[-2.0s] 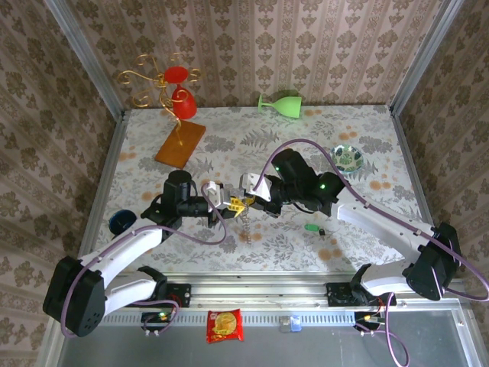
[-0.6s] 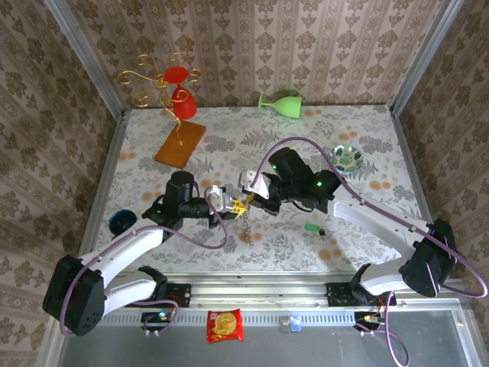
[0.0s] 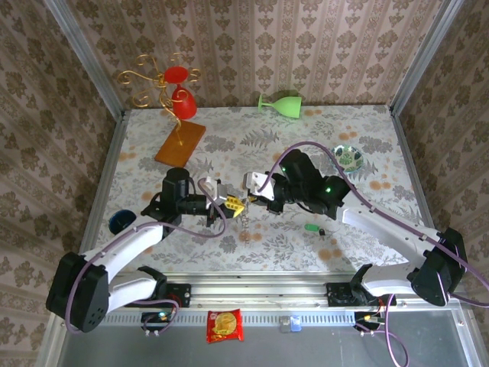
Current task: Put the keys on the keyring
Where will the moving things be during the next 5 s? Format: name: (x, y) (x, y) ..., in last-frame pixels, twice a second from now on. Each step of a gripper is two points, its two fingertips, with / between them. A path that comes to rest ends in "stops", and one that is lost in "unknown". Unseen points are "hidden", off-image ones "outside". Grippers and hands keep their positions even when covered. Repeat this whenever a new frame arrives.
robot's right gripper: (249, 197)/(249, 196) (247, 201)/(247, 200) (247, 202)/(247, 202) (247, 204)/(247, 203) (247, 213)/(247, 212) (249, 206)/(249, 205) (248, 203)/(248, 202) (247, 202)/(247, 201) (246, 202)/(246, 202) (247, 209)/(247, 208) (248, 203)/(248, 202)

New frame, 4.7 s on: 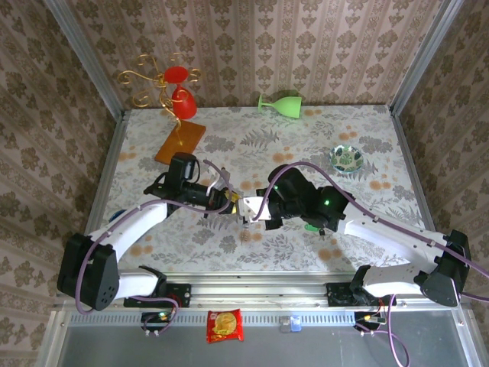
metal keyring with small rings: (244, 221) (244, 221) (245, 222) (245, 222) (245, 222) (244, 220) (244, 217) (244, 213) (244, 207) stops
robot's left gripper: (243, 205)/(243, 205) (243, 207)/(243, 207) (244, 208)/(244, 208) (244, 208)/(244, 208) (243, 208)/(243, 208) (244, 207)/(244, 207) (244, 205)/(244, 205) (243, 201)/(243, 201) (243, 195)/(243, 195) (244, 192)/(244, 192) (244, 190)/(244, 191)
robot's right gripper: (246, 213)/(246, 212) (248, 201)/(248, 200) (247, 201)/(247, 201) (246, 204)/(246, 203) (247, 206)/(247, 205) (246, 210)/(246, 210) (246, 210)/(246, 210) (259, 201)/(262, 185) (248, 203)/(251, 191) (249, 202)/(252, 194) (250, 194)/(251, 193)

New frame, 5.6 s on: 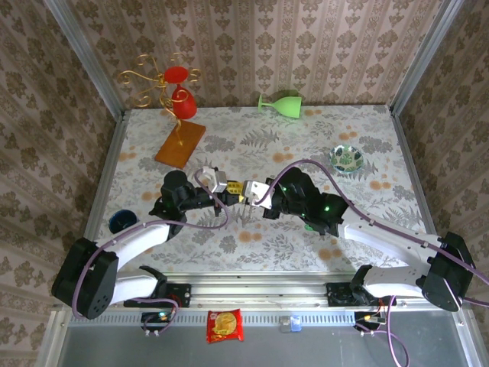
robot's left gripper: (247, 190)/(247, 190) (248, 193)/(248, 194) (248, 196)/(248, 196) (248, 195)/(248, 195) (249, 196)/(249, 200) (249, 196)/(249, 196) (249, 190)/(249, 191) (249, 190)/(249, 191) (249, 190)/(249, 190) (250, 190)/(250, 190) (251, 195)/(251, 195)
robot's right gripper: (249, 196)/(249, 195) (262, 189)/(264, 181) (251, 198)/(253, 191) (249, 195)/(249, 195) (249, 199)/(249, 198) (254, 200)/(256, 188) (255, 195)/(258, 186) (254, 192)/(256, 187) (254, 191)/(254, 191) (254, 195)/(257, 186) (253, 196)/(255, 187)

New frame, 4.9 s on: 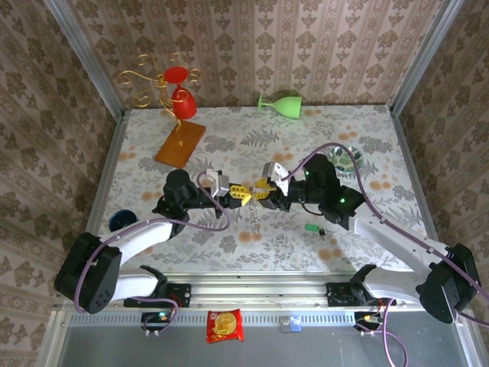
metal keyring with small rings: (253, 209) (253, 211) (255, 216) (255, 219) (259, 213) (258, 213) (252, 218) (250, 223) (251, 224) (250, 222) (252, 219)
robot's left gripper: (251, 195)/(251, 195) (251, 196)/(251, 196) (252, 197)/(252, 201) (251, 204)/(251, 205) (252, 200)/(252, 200) (252, 198)/(252, 203) (250, 204)/(250, 210) (250, 206)/(250, 212) (249, 208)/(249, 213) (249, 210)/(249, 210) (250, 208)/(250, 208)
robot's right gripper: (254, 195)/(257, 186) (252, 195)/(252, 194) (253, 198)/(253, 197) (253, 204)/(253, 200) (254, 200)/(255, 196) (254, 199)/(254, 199) (252, 207)/(252, 206) (251, 209)/(251, 208) (249, 209)/(249, 209) (248, 208)/(248, 208) (256, 204)/(259, 192)

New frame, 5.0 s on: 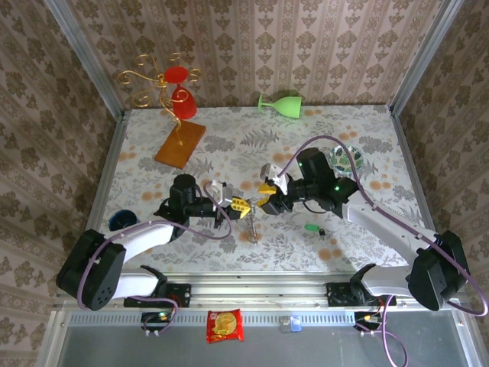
robot's right gripper: (256, 204)/(259, 192) (252, 207)/(253, 200) (250, 208)/(250, 208) (247, 210)/(247, 209) (252, 211)/(253, 202) (248, 204)/(248, 203) (247, 205)/(247, 205) (250, 211)/(250, 203) (249, 208)/(250, 202) (248, 204)/(248, 203) (247, 204)/(247, 204)

